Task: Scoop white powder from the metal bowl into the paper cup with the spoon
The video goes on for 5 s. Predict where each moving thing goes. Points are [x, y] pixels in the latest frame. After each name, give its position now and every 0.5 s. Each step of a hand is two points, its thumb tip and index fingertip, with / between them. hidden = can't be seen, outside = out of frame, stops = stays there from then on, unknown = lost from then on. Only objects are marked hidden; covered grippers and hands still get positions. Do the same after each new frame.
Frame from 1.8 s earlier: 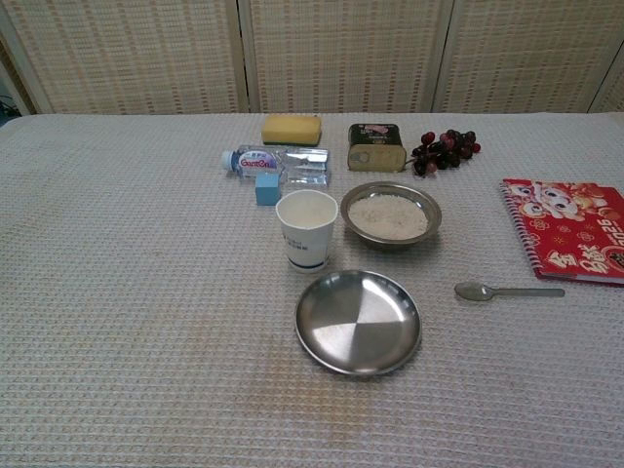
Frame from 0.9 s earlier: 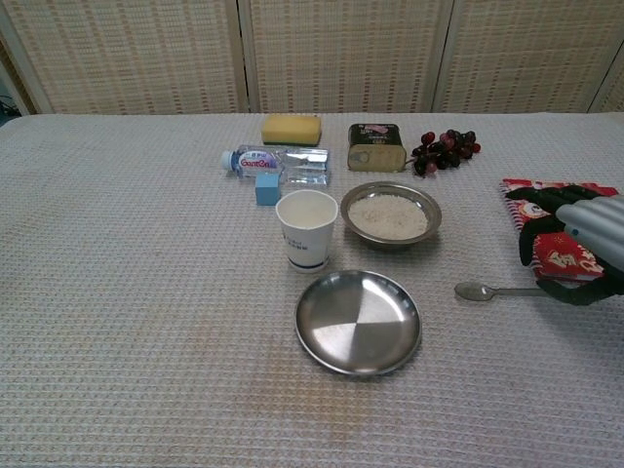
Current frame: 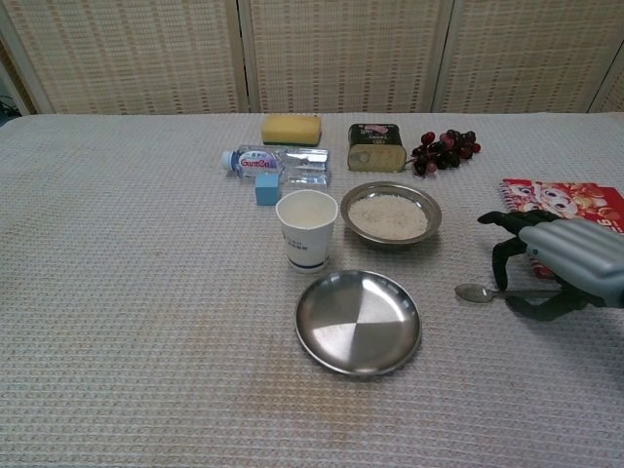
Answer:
clear plastic spoon: [508, 293] [509, 293] [514, 293] [519, 292] [519, 285] [518, 268] [516, 266] [520, 247] [510, 183] [452, 179] [419, 194]
right robot hand: [507, 299]/[502, 289] [508, 300]/[503, 289] [513, 300]/[509, 289] [517, 299]/[513, 288] [517, 291]/[513, 280] [518, 274]/[515, 263] [517, 274]/[515, 261] [521, 254]/[520, 242] [513, 189]/[511, 178] [459, 181]/[453, 171] [425, 196]/[417, 187]

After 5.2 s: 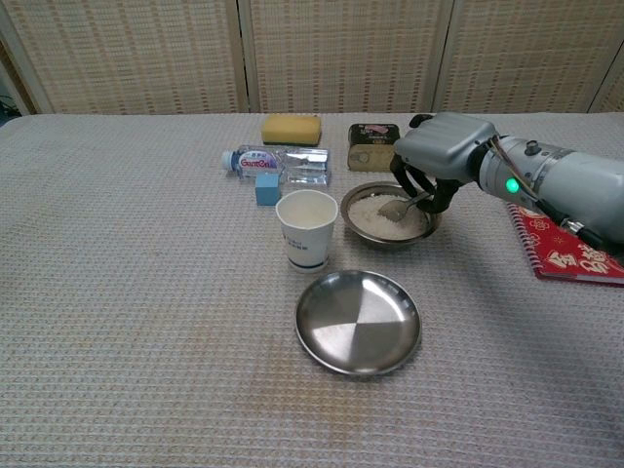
clear plastic spoon: [415, 200] [414, 204] [419, 198] [404, 185] [356, 177] [331, 195] [330, 194] [356, 170] [383, 180] [387, 265] [364, 311]
right robot hand: [419, 204]/[412, 195] [409, 210]/[406, 201] [416, 200]/[414, 193] [400, 187]/[399, 180] [355, 180]/[353, 172] [337, 197]/[331, 188] [340, 194]/[331, 184] [366, 173]/[357, 161] [387, 188]/[382, 173] [390, 274]/[385, 259] [370, 318]/[363, 304]

